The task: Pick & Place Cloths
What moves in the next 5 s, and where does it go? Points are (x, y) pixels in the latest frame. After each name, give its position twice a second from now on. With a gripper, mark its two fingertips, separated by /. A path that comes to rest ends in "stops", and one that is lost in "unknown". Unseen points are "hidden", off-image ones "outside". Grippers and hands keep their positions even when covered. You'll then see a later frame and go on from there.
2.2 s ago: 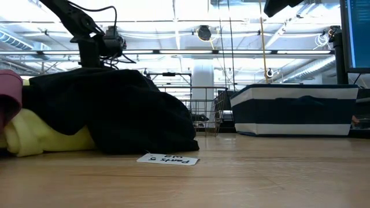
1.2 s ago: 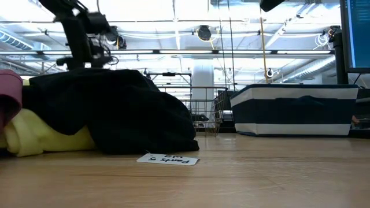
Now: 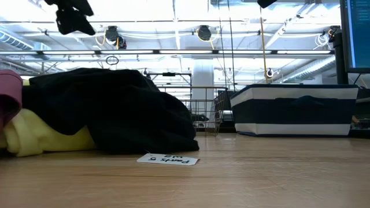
light gray cloth: hidden hidden hidden hidden hidden hidden hidden hidden (37, 15) (69, 8) (95, 14)
robot's left gripper: (96, 34)/(94, 16) (21, 49)/(0, 23) outside outside outside outside outside outside outside outside outside
robot's right gripper: outside/(264, 5) outside outside outside outside outside outside outside outside outside outside

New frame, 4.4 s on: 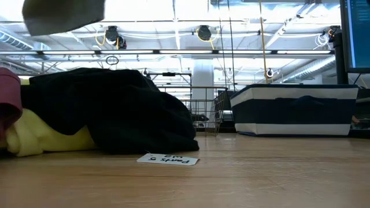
light gray cloth: (64, 7) (90, 13) (116, 18) (108, 11) (107, 7) (138, 18) (152, 23) (163, 17) (182, 32) (188, 59) (186, 83)
robot's right gripper: outside outside outside outside outside outside outside outside (188, 1)/(188, 1) (192, 38)/(192, 38) (184, 71)/(184, 71)

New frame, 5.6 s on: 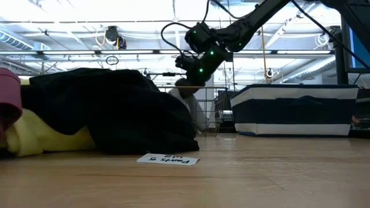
light gray cloth: (184, 112) (183, 115) (182, 118) (183, 122) stops
robot's left gripper: outside outside outside (43, 35)/(39, 33) (23, 55)/(14, 50) outside outside outside outside outside outside
robot's right gripper: (181, 96)/(181, 96) (180, 102)/(181, 101) (179, 99)/(183, 97) (184, 66)/(188, 66) (189, 37)/(193, 39) (195, 42)/(198, 44) (195, 42)/(198, 44) (195, 42)/(198, 44) (193, 37)/(196, 40) (194, 22)/(192, 28) (210, 37)/(204, 42)

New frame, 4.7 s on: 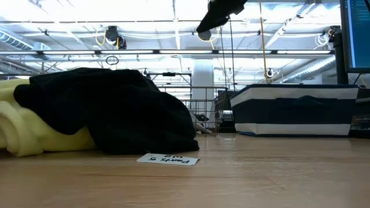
maroon cloth with tag: hidden hidden (68, 7) (125, 6) (160, 8) (189, 6) (203, 4) (199, 8) (190, 14) (176, 28) (178, 40)
robot's left gripper: outside outside outside outside outside outside outside outside outside (134, 26)/(127, 12) (60, 45)/(47, 38)
robot's right gripper: (202, 25)/(199, 31) (211, 53)/(204, 57) outside outside outside outside outside outside outside outside (186, 5)/(186, 5)

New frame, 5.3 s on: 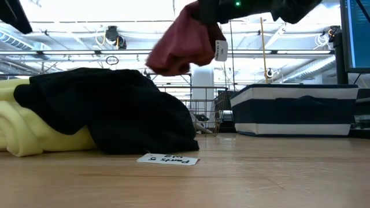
maroon cloth with tag: (186, 44) (197, 47) (199, 60) (192, 73) (191, 86) (191, 98) (191, 108) stops
robot's left gripper: (30, 34)/(13, 25) (2, 12)/outside (1, 9)/outside (5, 8)/outside (13, 3)/outside (13, 3)/outside (13, 3)/outside (12, 3)/outside outside outside (74, 1)/outside
robot's right gripper: (193, 15)/(193, 15) (195, 18)/(195, 18) (198, 37)/(198, 37) (191, 52)/(191, 52) (184, 72)/(184, 72) (181, 92)/(181, 91) (182, 103)/(184, 102) (184, 101)/(189, 98) (183, 65)/(189, 64) (186, 22)/(190, 25) (205, 31)/(204, 33)

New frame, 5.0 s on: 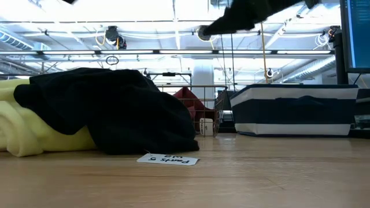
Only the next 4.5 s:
black pants with tag: (114, 110) (114, 110) (114, 111) (116, 120) (114, 94) (121, 65) (132, 36) (142, 13) (150, 12) (166, 3)
yellow cloth: (40, 120) (40, 120) (40, 120) (42, 119) (44, 103) (55, 105) (69, 111) (80, 116) stops
robot's left gripper: (74, 1)/outside (120, 57)/(117, 56) (115, 80)/(109, 78) (114, 125)/(109, 132) (115, 92)/(115, 92) outside outside outside outside outside
robot's right gripper: (205, 31)/(204, 33) (228, 40)/(221, 42) (236, 40)/(226, 42) (235, 35)/(225, 39) (234, 35)/(225, 38) (233, 32)/(224, 36) stops

